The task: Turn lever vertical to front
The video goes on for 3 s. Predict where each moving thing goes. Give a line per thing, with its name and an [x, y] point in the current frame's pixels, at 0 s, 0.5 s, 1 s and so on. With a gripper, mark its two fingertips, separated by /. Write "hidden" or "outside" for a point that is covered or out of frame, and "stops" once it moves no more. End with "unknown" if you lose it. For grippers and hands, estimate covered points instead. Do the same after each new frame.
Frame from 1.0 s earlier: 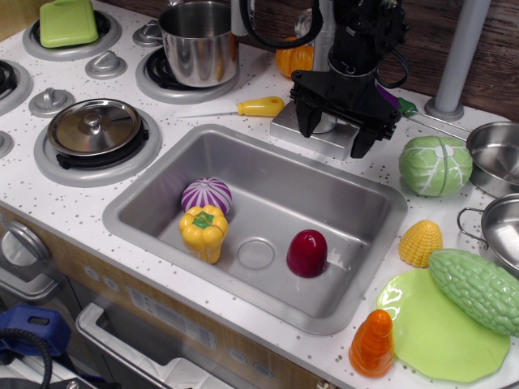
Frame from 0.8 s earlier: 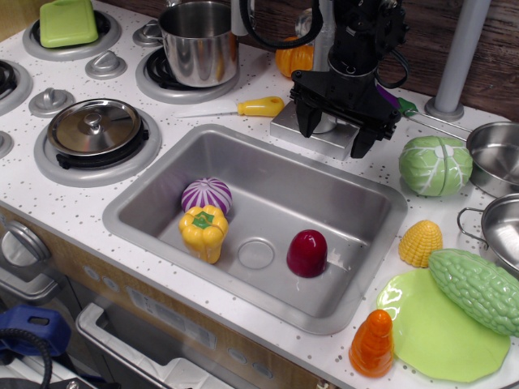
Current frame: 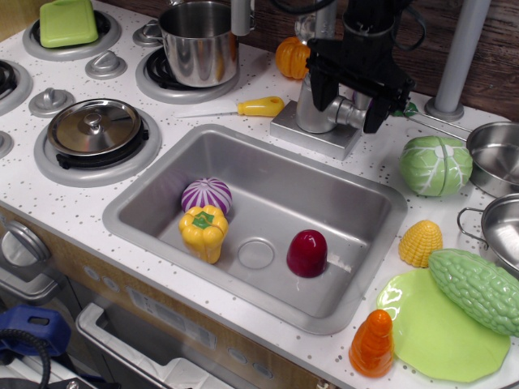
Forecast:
silver faucet lever: [362, 91] [362, 91] [362, 91] [362, 91] [362, 92] [349, 106] hidden
black gripper: [321, 109]/[370, 132] [332, 93]/[379, 119] [341, 87]/[384, 113] [343, 88]/[380, 111] [346, 89]/[372, 106] [327, 127]/[355, 141] [322, 148]/[350, 158]

